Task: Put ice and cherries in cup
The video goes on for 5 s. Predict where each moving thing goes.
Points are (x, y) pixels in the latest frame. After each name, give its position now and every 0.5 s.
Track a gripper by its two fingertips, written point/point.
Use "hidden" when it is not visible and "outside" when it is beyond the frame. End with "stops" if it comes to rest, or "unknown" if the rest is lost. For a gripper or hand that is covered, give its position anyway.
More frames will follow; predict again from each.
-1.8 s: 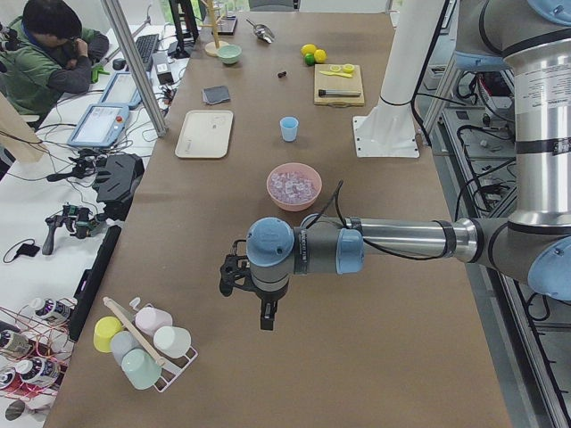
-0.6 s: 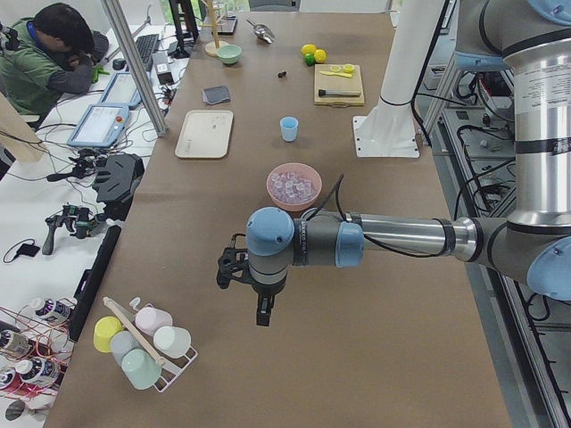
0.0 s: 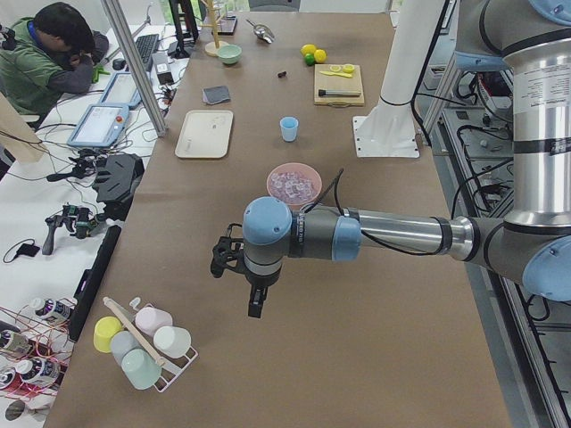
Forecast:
robot's left gripper: (246, 303)/(256, 271) (223, 295)/(241, 266) (214, 274)/(234, 247) (226, 220)/(237, 193) (251, 190)/(258, 164) (278, 183)/(283, 161) (292, 192)/(297, 173) (299, 192)/(304, 175) (298, 190)/(302, 176) stops
robot's right gripper: (285, 1)/outside (281, 1)/outside (286, 3)/outside (279, 6)/(278, 1) (276, 15)/(275, 10) stops

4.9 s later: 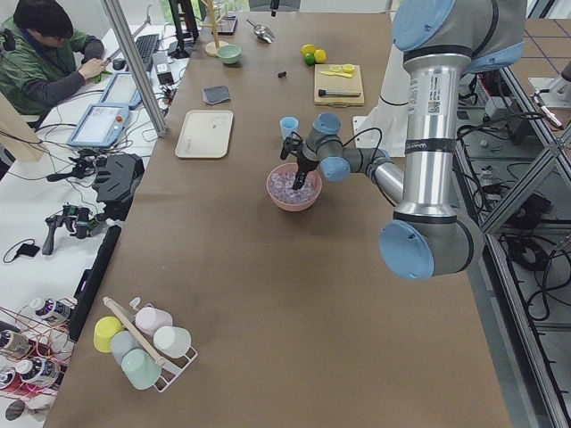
clear ice cube: (299, 192) (299, 192) (299, 192) (299, 192) (299, 192) (299, 192) (299, 192) (299, 192) (300, 191) (298, 183) (297, 175)
robot's left gripper: (294, 189)/(298, 177) (295, 191)/(299, 179) (296, 189)/(298, 183) (298, 189)/(299, 185) (297, 183)/(297, 182) (297, 191)/(300, 180) (299, 192)/(302, 181) (299, 193)/(302, 182) (300, 193)/(302, 184) (300, 190)/(301, 184) (297, 177)/(299, 171)

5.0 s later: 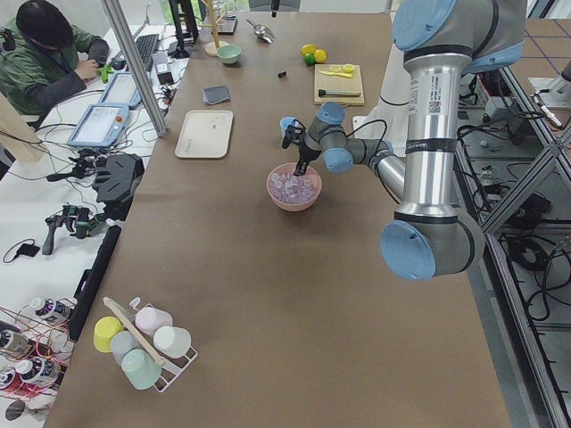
clear ice cube: (297, 175) (291, 145) (286, 125) hidden hidden hidden hidden hidden hidden hidden hidden
robot's left gripper: (297, 176)/(298, 170) (287, 143)/(289, 137) (283, 122)/(283, 116) (287, 119)/(287, 113) (293, 118)/(293, 110) (293, 125)/(294, 107) (295, 150)/(300, 132) (292, 178)/(301, 162) (300, 196)/(307, 179) (307, 196)/(311, 177) (309, 200)/(313, 182)

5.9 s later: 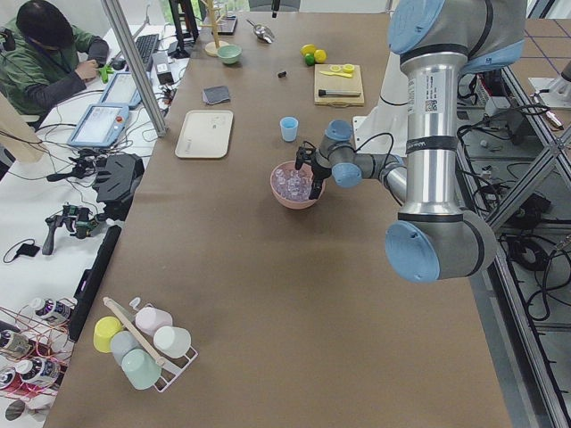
clear ice cube: (312, 193) (312, 192) (312, 192) (311, 190) (310, 187) (303, 168) (295, 146) (287, 124) hidden hidden hidden
robot's left gripper: (311, 199)/(314, 181) (311, 198)/(314, 182) (310, 195)/(312, 186) (310, 193)/(311, 187) (309, 189)/(310, 183) (302, 174)/(303, 168) (293, 145)/(294, 139) (282, 119)/(283, 113) (281, 117)/(281, 111) (287, 120)/(287, 108) (288, 128)/(289, 108)

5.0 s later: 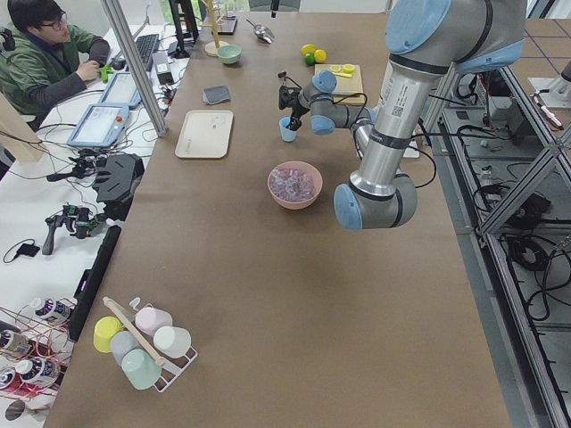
robot's left gripper: (288, 128)/(289, 109) (290, 150)/(294, 131) (273, 163)/(281, 146) (265, 170)/(277, 157) (264, 175)/(274, 164) (271, 176)/(279, 165) (275, 180)/(283, 169) stops

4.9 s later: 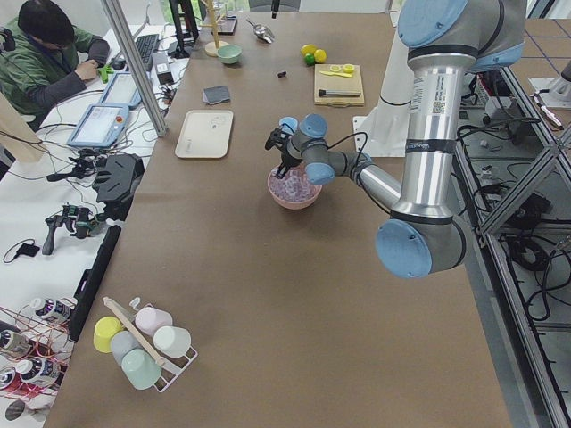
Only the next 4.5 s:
clear ice cube: (276, 172) (276, 162) (276, 152) (277, 144) hidden hidden hidden hidden hidden hidden
robot's left gripper: (277, 178)/(282, 171) (278, 176)/(281, 172) (281, 166)/(284, 161) (280, 142)/(282, 137) (284, 125)/(285, 120) (290, 120)/(291, 115) (293, 120)/(295, 112) (294, 125)/(298, 106) (285, 161)/(292, 141) (265, 231)/(280, 209)

